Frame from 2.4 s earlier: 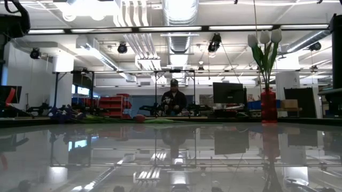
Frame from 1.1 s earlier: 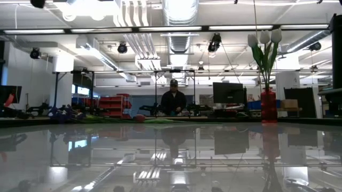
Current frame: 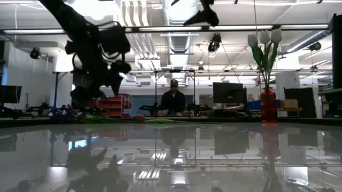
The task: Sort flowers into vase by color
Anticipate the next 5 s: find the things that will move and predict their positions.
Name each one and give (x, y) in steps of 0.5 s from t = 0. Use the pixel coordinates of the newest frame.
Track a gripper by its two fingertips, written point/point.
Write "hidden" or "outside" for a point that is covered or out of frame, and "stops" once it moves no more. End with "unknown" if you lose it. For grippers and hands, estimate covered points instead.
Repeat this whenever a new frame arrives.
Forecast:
purple iris flower: (79, 116) (79, 116) (79, 116) (79, 116) (107, 103) (150, 78) (110, 38) (79, 6) hidden hidden hidden
robot's left gripper: (110, 101)/(117, 95) (103, 112)/(110, 108) (96, 117)/(103, 113) (91, 127)/(98, 124) (99, 119)/(100, 119) (146, 84)/(146, 84) (155, 21)/(155, 21) outside outside outside outside
robot's right gripper: (176, 5)/(187, 23) (187, 29)/(194, 45) (196, 34)/(200, 49) (195, 31)/(200, 48) (197, 27)/(200, 44) outside/(207, 19) outside/(205, 5) outside outside outside/(172, 4) outside/(168, 9)

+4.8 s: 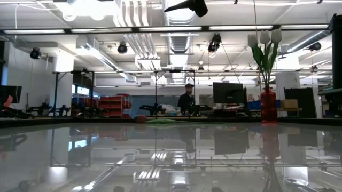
robot's right gripper: outside/(169, 10) outside/(168, 11) outside/(168, 13) outside/(168, 13) outside/(168, 14) outside/(169, 14) outside/(170, 16) stops

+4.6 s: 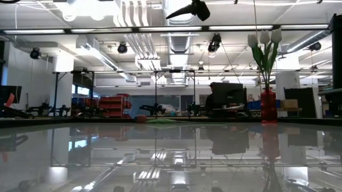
robot's left gripper: outside outside outside outside outside outside outside outside (65, 23)/(59, 9) outside (83, 10)/outside
robot's right gripper: outside/(171, 17) outside/(171, 17) outside/(171, 17) outside/(171, 17) outside/(171, 17) outside/(171, 17) outside/(171, 17) (167, 12)/(184, 31) (188, 55)/(203, 64) (189, 87)/(197, 88) (174, 113)/(181, 112)

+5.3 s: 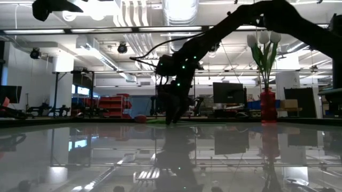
pink tulip: (163, 121) (163, 121) (163, 121) (164, 121) (161, 103) (156, 68) hidden hidden hidden hidden hidden
robot's left gripper: (85, 11)/(89, 2) (85, 12)/(88, 3) (82, 14)/(85, 5) (82, 15)/(85, 6) (83, 18)/(86, 9) outside outside outside outside outside outside
robot's right gripper: (172, 122)/(178, 121) (171, 126)/(176, 126) (171, 113)/(176, 113) (181, 120)/(186, 120) (179, 119)/(179, 119) (153, 51)/(153, 51) outside outside outside outside outside

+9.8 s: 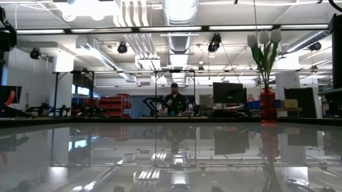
robot's left gripper: outside outside outside outside outside outside outside outside (115, 11)/(115, 11) (113, 41)/(113, 41) (104, 26)/(104, 26)
robot's right gripper: outside outside outside outside outside outside outside outside outside outside (273, 15)/(272, 15)

